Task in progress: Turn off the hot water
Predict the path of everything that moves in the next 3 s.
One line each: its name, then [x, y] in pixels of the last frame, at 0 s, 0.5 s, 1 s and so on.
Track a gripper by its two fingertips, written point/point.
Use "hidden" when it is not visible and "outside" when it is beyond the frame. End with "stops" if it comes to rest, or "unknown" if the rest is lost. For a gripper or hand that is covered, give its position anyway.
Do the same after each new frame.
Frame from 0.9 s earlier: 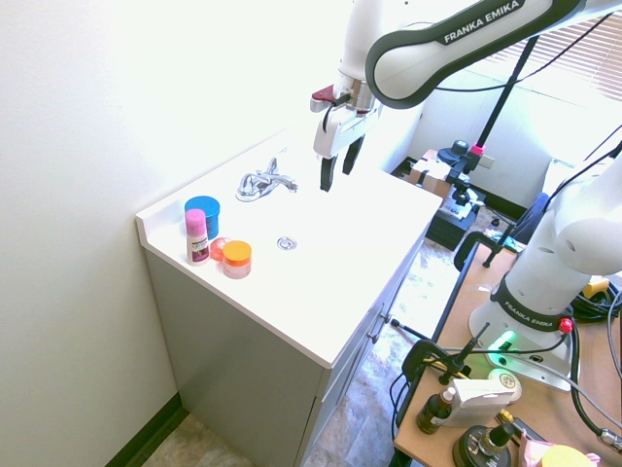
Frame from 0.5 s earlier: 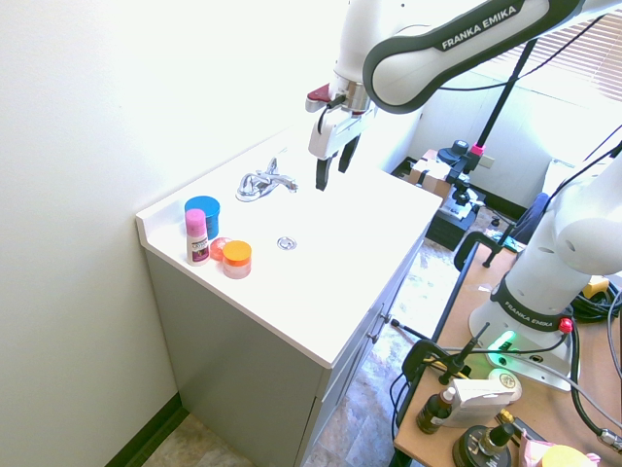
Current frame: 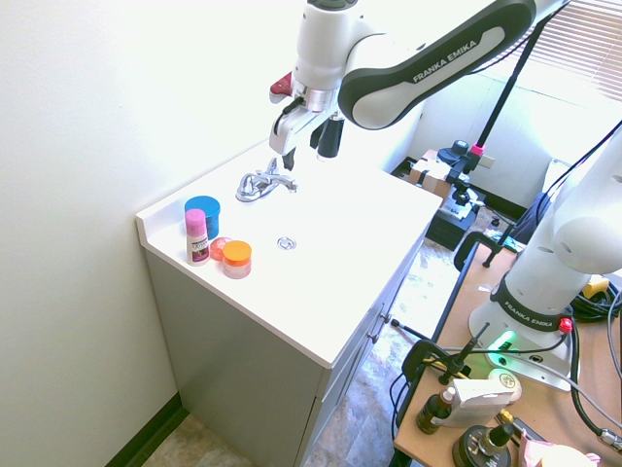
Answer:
robot gripper: [290, 170]/[314, 148] [274, 172]/[298, 147] [265, 179]/[289, 155] [256, 179]/[279, 153] [255, 183]/[277, 159] [251, 188]/[274, 165] [248, 193]/[271, 170]

